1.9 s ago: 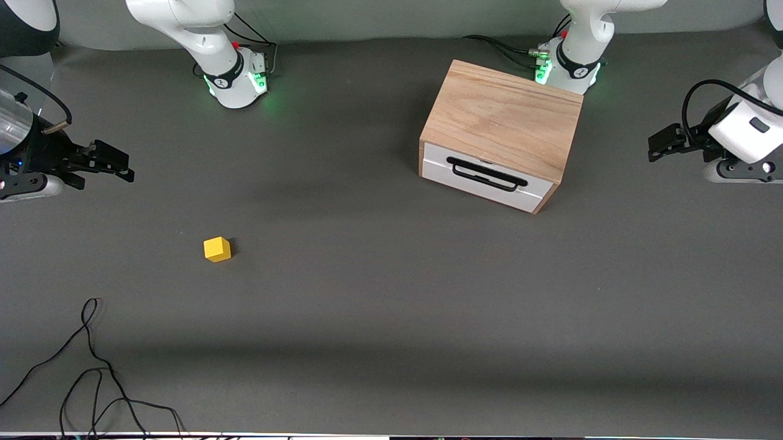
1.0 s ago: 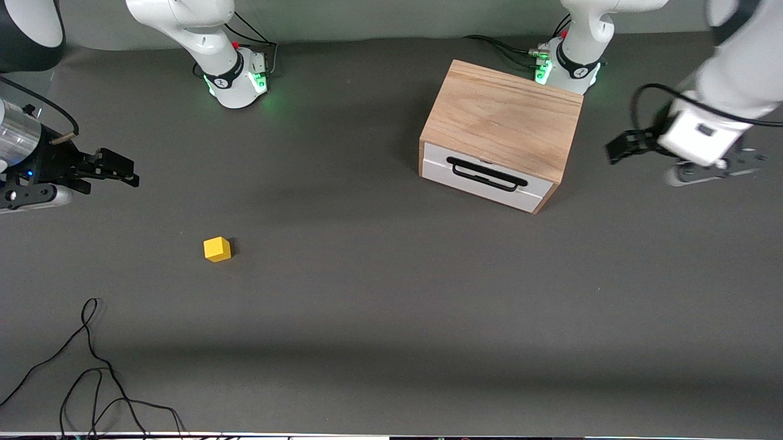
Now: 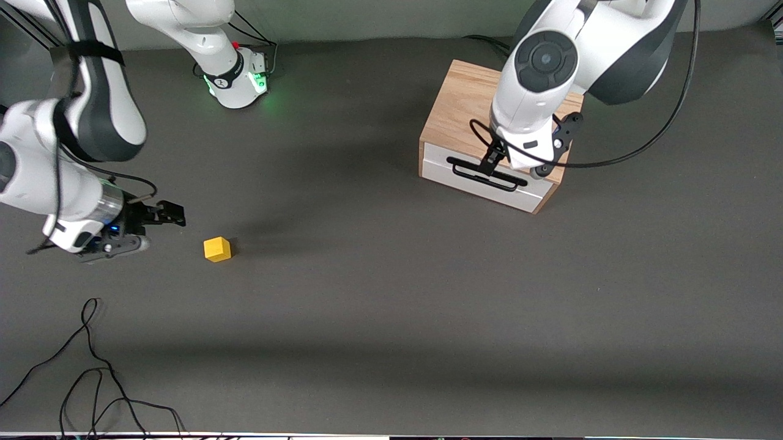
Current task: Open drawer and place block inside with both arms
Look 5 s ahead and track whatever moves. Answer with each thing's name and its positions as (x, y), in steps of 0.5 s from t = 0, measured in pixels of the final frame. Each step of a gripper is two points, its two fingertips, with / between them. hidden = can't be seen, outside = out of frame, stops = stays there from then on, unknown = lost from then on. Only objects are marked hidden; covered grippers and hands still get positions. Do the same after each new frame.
white-fronted wooden drawer: (494, 153) (494, 153) (494, 153) (494, 153) (494, 153) (492, 159) (487, 173) (482, 187) (479, 196) stops
robot's left gripper: (489, 166)/(511, 131) (480, 189)/(498, 155) (470, 200)/(485, 167) (471, 204)/(485, 172) (469, 211)/(484, 180) (467, 220)/(482, 189) (460, 239)/(476, 208) (456, 254)/(472, 223) (453, 271)/(468, 240) stops
robot's right gripper: (146, 232)/(183, 223) (171, 252)/(204, 241) (187, 252)/(218, 242) (192, 258)/(222, 248) (193, 256)/(223, 247) (193, 255)/(223, 245) (198, 254)/(226, 247) (200, 252)/(228, 248) (208, 251)/(224, 248) stops

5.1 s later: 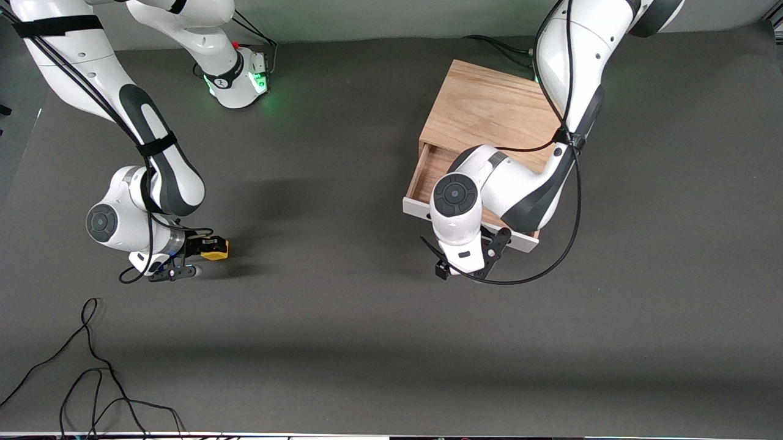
yellow block: (215, 248) (210, 249) (212, 248) (212, 247) (231, 238) (290, 217) (363, 198) (436, 179) (453, 175) stops
robot's left gripper: (449, 270)/(467, 240) (452, 271)/(468, 240) (457, 265)/(467, 231) (455, 271)/(464, 236) (495, 290)/(509, 251) (609, 248)/(644, 216) (674, 191)/(719, 176) (646, 178)/(693, 171) (647, 177)/(695, 174) (645, 178)/(694, 177) (639, 182)/(688, 182)
robot's right gripper: (207, 252)/(224, 250) (202, 252)/(219, 249) (203, 250)/(220, 247) (205, 251)/(222, 248) (200, 247)/(219, 245) (304, 203)/(326, 207) (416, 170)/(437, 175) (439, 177)/(458, 183) (440, 175)/(459, 181) (438, 174)/(464, 182) (430, 169)/(465, 178)

